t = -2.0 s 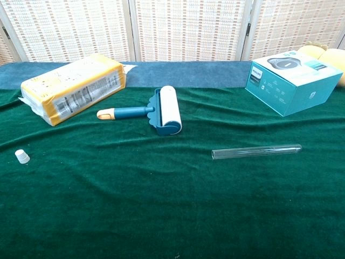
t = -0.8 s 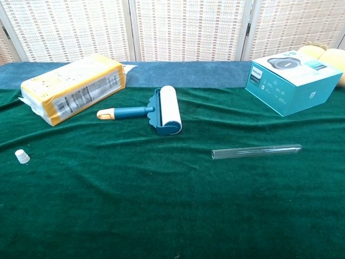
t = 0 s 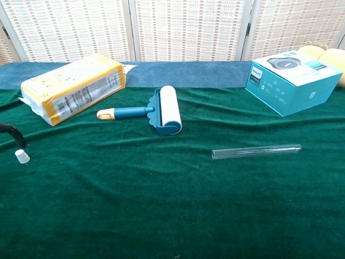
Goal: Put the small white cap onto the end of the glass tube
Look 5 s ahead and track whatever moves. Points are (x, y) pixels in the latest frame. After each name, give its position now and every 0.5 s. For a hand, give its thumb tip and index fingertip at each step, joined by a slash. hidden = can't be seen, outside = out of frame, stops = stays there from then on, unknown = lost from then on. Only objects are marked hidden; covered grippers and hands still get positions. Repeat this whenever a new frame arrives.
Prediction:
small white cap: (22, 156) (22, 156) (16, 157) (13, 157) (7, 157) (2, 157) stops
left robot hand: (0, 154)/(24, 147) (4, 155)/(31, 153) (1, 158)/(23, 153) (0, 160)/(22, 155) (0, 161)/(15, 155) outside outside (0, 158)/(6, 151) (0, 158)/(5, 150) (0, 158)/(3, 151) (0, 158)/(1, 151)

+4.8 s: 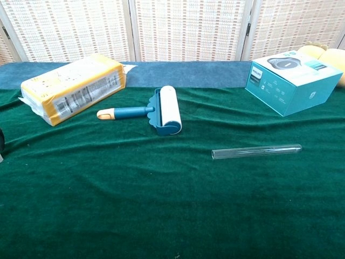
small white cap: (1, 158) (1, 158) (1, 152) (6, 140) (5, 145) (3, 150) (2, 149) (2, 144) (29, 98) (58, 67) (84, 67)
clear glass test tube: (257, 152) (257, 152) (257, 152) (257, 152) (257, 152) (257, 152) (253, 151) (247, 147) (216, 131) (182, 120) (153, 116)
left robot hand: (0, 158)/(2, 151) (0, 159)/(0, 151) (0, 152)/(0, 144) (3, 142)/(8, 133) (1, 147)/(7, 139) (0, 151)/(5, 144) (0, 150)/(4, 142) (0, 144)/(3, 137) (23, 99)/(29, 91) (50, 67)/(58, 58) (76, 67)/(85, 58)
right robot hand: outside outside outside (344, 115)/(328, 99) (293, 144)/(281, 132) (266, 155)/(256, 144) (258, 156)/(250, 146) (251, 153)/(244, 145) (221, 140)/(215, 130) (188, 130)/(184, 119) (158, 128)/(155, 117)

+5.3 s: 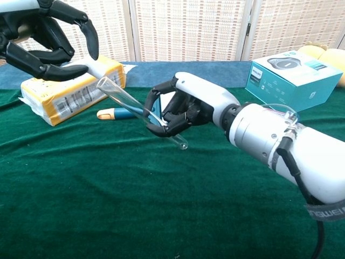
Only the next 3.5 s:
small white cap: (95, 69) (95, 70) (98, 73) (97, 75) (94, 85) (127, 112) (170, 145) (175, 158)
clear glass test tube: (143, 114) (142, 112) (138, 110) (135, 111) (137, 112) (171, 124) (211, 143) (215, 151)
left robot hand: (86, 69)/(95, 58) (86, 70)/(95, 59) (89, 72)/(98, 62) (91, 72)/(98, 64) (87, 75)/(93, 60) (68, 82)/(94, 29) (41, 94)/(65, 45) (32, 100)/(56, 52)
right robot hand: (148, 126)/(146, 115) (147, 124)/(144, 113) (143, 122)/(141, 112) (138, 122)/(136, 112) (142, 123)/(140, 113) (178, 133)/(175, 123) (218, 148)/(212, 136) (224, 153)/(215, 138)

